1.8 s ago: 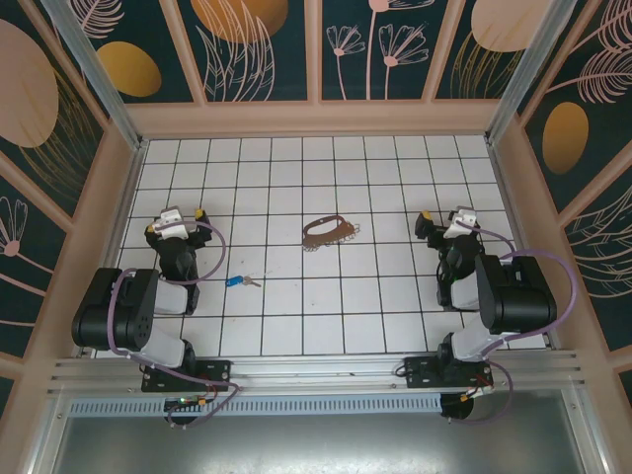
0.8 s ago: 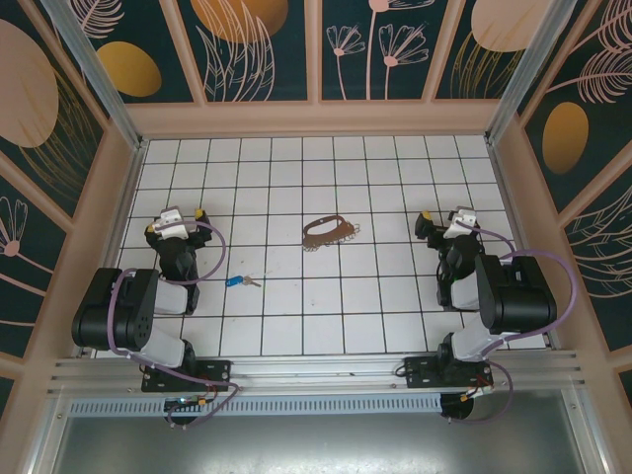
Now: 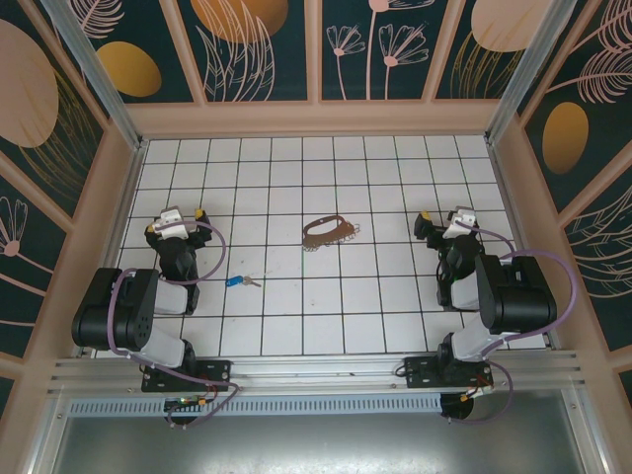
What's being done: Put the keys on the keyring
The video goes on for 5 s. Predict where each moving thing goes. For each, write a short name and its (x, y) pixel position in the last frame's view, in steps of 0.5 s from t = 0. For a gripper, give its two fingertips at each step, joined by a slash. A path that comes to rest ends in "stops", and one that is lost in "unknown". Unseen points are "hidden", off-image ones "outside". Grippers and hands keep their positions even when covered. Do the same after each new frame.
robot's left gripper: (160, 221)/(195, 211) (166, 218)/(201, 211) (167, 218)/(202, 211) (167, 218)/(202, 211) (167, 218)/(202, 211) (167, 218)/(202, 211) (167, 218)/(203, 212) (163, 203)/(198, 194) (212, 216)/(241, 212) (242, 240)/(269, 235) (249, 246)/(273, 241)
robot's right gripper: (427, 212)/(460, 217) (427, 211)/(460, 216) (427, 212)/(460, 216) (427, 211)/(460, 215) (427, 211)/(460, 216) (427, 211)/(460, 215) (429, 210)/(462, 215) (423, 181)/(459, 187) (382, 209)/(414, 208) (355, 218)/(378, 213) (329, 230)/(341, 224)

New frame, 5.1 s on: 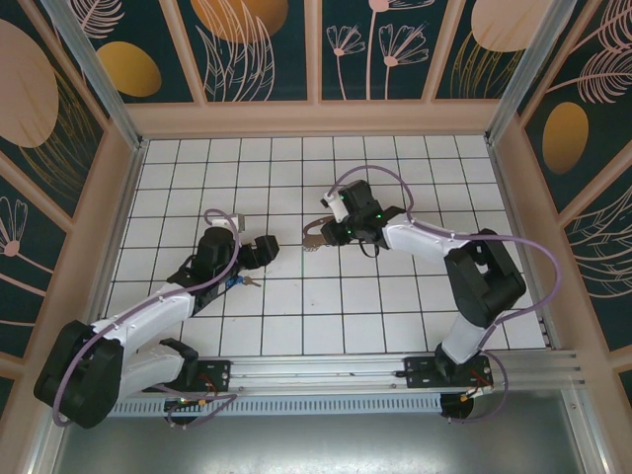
metal keyring holder with rings: (329, 232) (329, 232) (329, 232) (329, 232) (329, 232) (327, 232) (322, 236) (310, 244) (311, 252) (312, 260) (313, 267)
robot's left gripper: (250, 245)/(274, 241) (253, 240)/(276, 237) (253, 238)/(277, 235) (253, 236)/(278, 235) (252, 237)/(278, 235) (250, 235)/(276, 234) (252, 232)/(276, 233) (269, 221)/(278, 226) (291, 239)/(296, 252) (300, 249)/(302, 258) (306, 256)/(307, 261)
robot's right gripper: (327, 232)/(336, 226) (324, 239)/(329, 235) (324, 242)/(328, 239) (322, 245)/(329, 239) (327, 242)/(329, 239) (328, 240)/(329, 240) (327, 235)/(327, 235) (313, 235)/(313, 235) (311, 246)/(311, 246) (315, 256)/(315, 256) (314, 257)/(313, 257)

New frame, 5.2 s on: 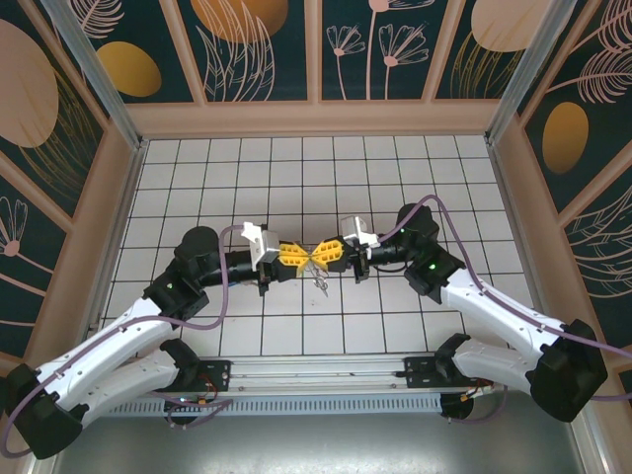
metal keyring holder with rings: (314, 268) (315, 267) (307, 259) (290, 239) (264, 228) (248, 224) (235, 221) (229, 218) (230, 220) (245, 222) (252, 228)
key with blue tag: (242, 281) (242, 281) (242, 281) (242, 281) (242, 281) (242, 281) (242, 281) (242, 280) (252, 275) (298, 272) (309, 274)
robot's left gripper: (309, 256)/(309, 259) (310, 257)/(310, 257) (303, 248)/(303, 248) (282, 228)/(282, 228) (249, 219)/(249, 219) (232, 215)/(232, 215) (214, 216)/(214, 216) (210, 215)/(210, 215) (210, 216)/(210, 216) (229, 217)/(229, 217) (251, 224)/(251, 224)
robot's right gripper: (313, 258)/(313, 258) (313, 258)/(313, 257) (313, 254)/(314, 241) (322, 231)/(334, 210) (313, 245)/(325, 233) (267, 273)/(277, 259) (248, 274)/(258, 259) (234, 279)/(244, 263) (240, 274)/(244, 267) (297, 267)/(301, 264) (307, 273)/(315, 268)

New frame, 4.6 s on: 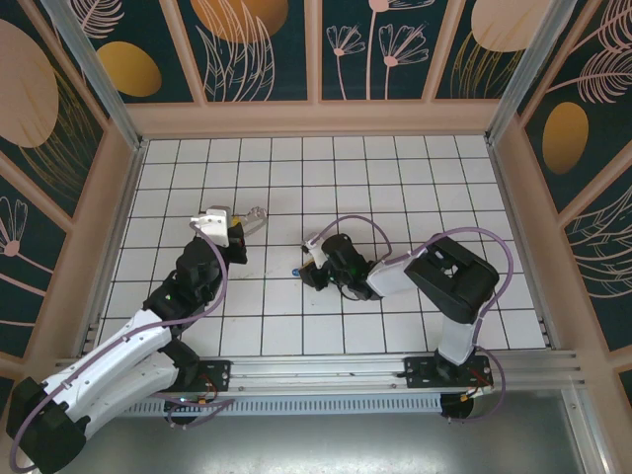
metal keyring holder with rings: (248, 222) (254, 230) (259, 238) (261, 242) stops
key with blue tag: (307, 272) (310, 274) (312, 277) (315, 277) (318, 275) (318, 275) (317, 275) (317, 275) (326, 279) stops
robot's left gripper: (235, 219)/(235, 219) (251, 225)/(251, 225) (250, 232)/(250, 232) stops
robot's right gripper: (301, 270)/(305, 266) (309, 271)/(317, 265) (306, 279)/(314, 272) (311, 285)/(317, 279) (317, 280)/(317, 280) (313, 278)/(320, 272) (312, 281)/(320, 274) (319, 277)/(322, 275) (329, 278)/(329, 278) stops

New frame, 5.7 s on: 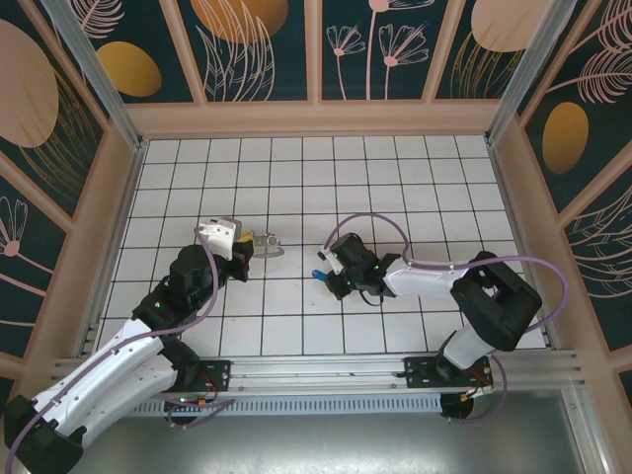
metal keyring holder with rings: (262, 245) (262, 245) (262, 245) (278, 248) (309, 274) (311, 281) (313, 288) (314, 292) stops
key with blue tag: (326, 279) (326, 279) (325, 278) (326, 262) (331, 265) (326, 271) (322, 278) (319, 281) (317, 281) (314, 281) (311, 279)
robot's left gripper: (250, 236)/(250, 236) (250, 236)/(250, 236) (250, 236)/(250, 236) (267, 237)/(267, 237) (298, 262)/(298, 262) (306, 275)/(306, 275) (307, 277)/(307, 277) stops
robot's right gripper: (330, 281)/(332, 279) (329, 282)/(330, 281) (330, 280)/(330, 280) (327, 263)/(327, 262) (334, 258)/(334, 258) (321, 274)/(321, 274) (317, 282)/(317, 281) (321, 275)/(321, 274) (318, 279)/(318, 279) stops

